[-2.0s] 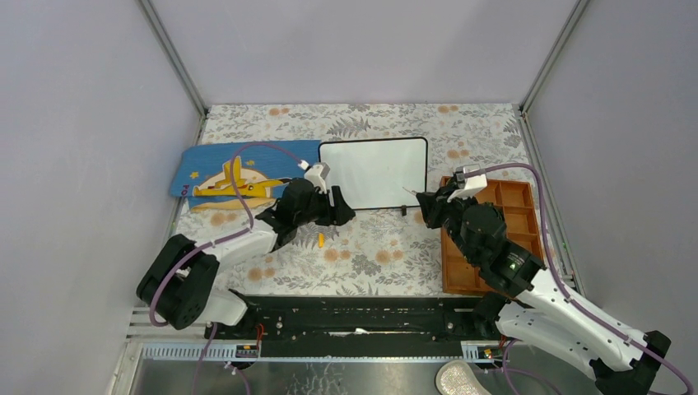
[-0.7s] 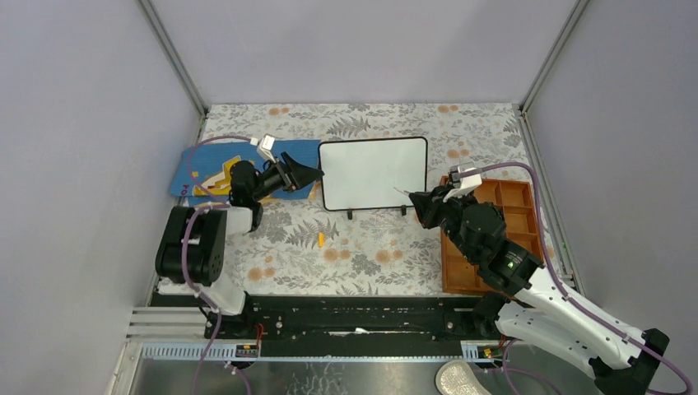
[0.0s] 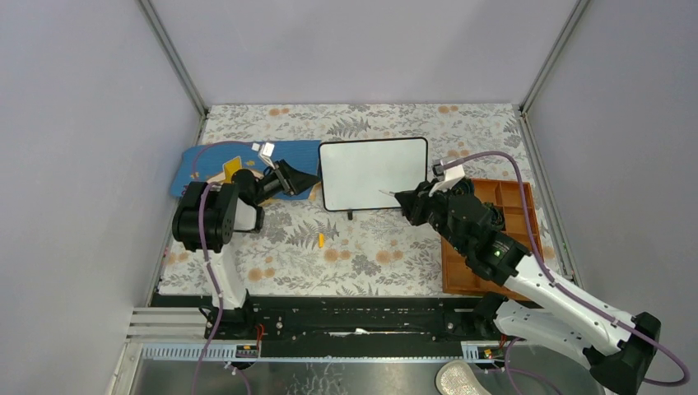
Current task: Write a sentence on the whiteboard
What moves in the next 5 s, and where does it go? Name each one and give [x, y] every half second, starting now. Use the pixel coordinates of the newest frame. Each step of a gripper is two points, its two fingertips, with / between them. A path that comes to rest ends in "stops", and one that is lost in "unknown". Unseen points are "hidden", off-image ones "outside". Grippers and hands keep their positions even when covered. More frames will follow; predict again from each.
white marker with orange tip: [395, 195] [387, 195] [378, 196] [368, 192] [362, 182] [359, 179] stops
robot's left gripper: [312, 173]/[318, 173] [322, 180]/[326, 181] [324, 182]/[326, 182] [325, 183]/[326, 183] [325, 182]/[325, 182] [323, 183]/[326, 184] [329, 186]/[330, 186] [329, 186]/[330, 186] [328, 187]/[331, 188] [324, 178]/[327, 178] [327, 177]/[328, 178]
robot's right gripper: [397, 193]/[399, 193] [387, 193]/[389, 192] [381, 193]/[383, 193] [370, 190]/[372, 189] [362, 179]/[365, 178] stops

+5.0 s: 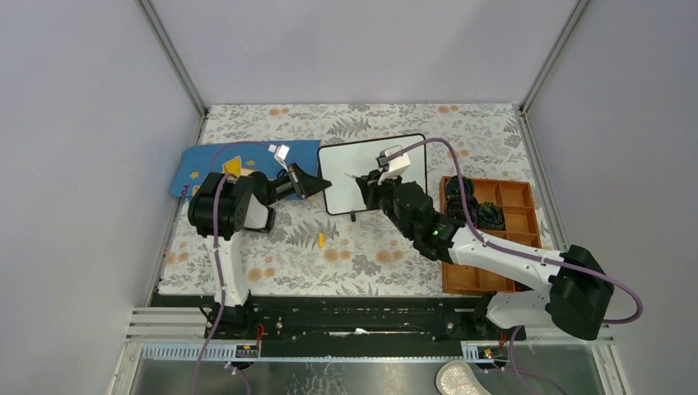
white marker with orange tip: [358, 178] [354, 179] [348, 172] [346, 168] [345, 166] [345, 168] [347, 174] [350, 180] [355, 180] [358, 179] [357, 171]
robot's right gripper: [358, 178]/[361, 177] [355, 180]/[357, 179] [346, 168]/[349, 167] [345, 167]/[348, 166] [344, 164]/[347, 164] [345, 166]/[347, 165] [348, 174]/[351, 174] [350, 178]/[353, 177] [355, 178]/[358, 178] [360, 178]/[363, 178] [358, 169]/[361, 169]

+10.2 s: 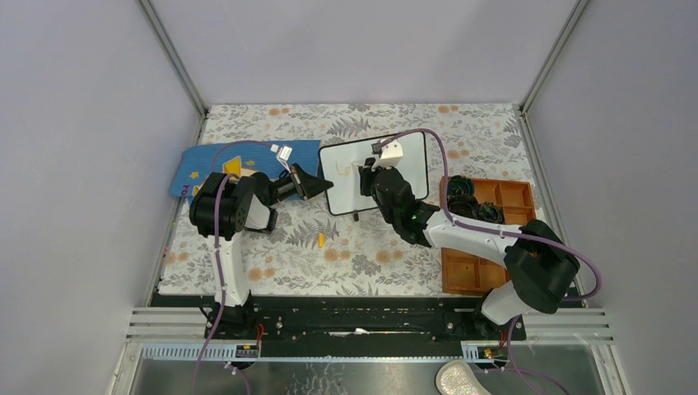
robot's right gripper: [362, 167]/[364, 167] [362, 169]/[365, 168] [367, 177]/[370, 176] [368, 173]/[370, 172] [369, 166]/[371, 166] [375, 171]/[378, 171] [375, 171]/[377, 171] [373, 171]/[376, 171] [376, 169]/[379, 169] stops

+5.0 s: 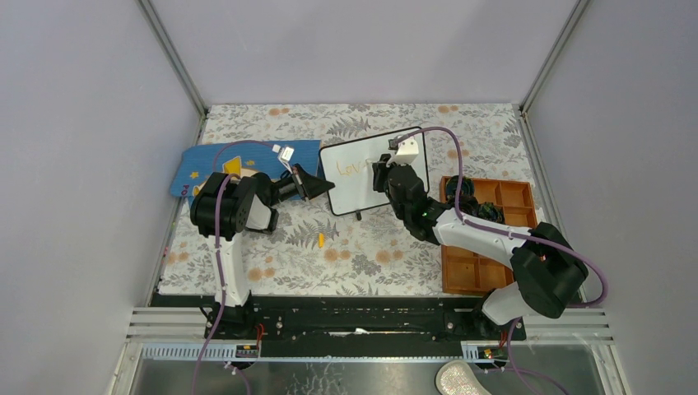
white marker with orange tip: [374, 165] [373, 169] [376, 173] [383, 173] [392, 164] [389, 168] [387, 158] [387, 156] [386, 154] [386, 155] [390, 166]
robot's right gripper: [376, 164]/[378, 164] [374, 168]/[377, 168] [377, 172]/[380, 172] [386, 173]/[388, 173] [394, 163]/[396, 163] [390, 167]/[393, 166] [387, 155]/[389, 155] [389, 155]/[391, 155] [388, 154]/[391, 154] [388, 154]/[391, 154] [392, 165]/[395, 166]

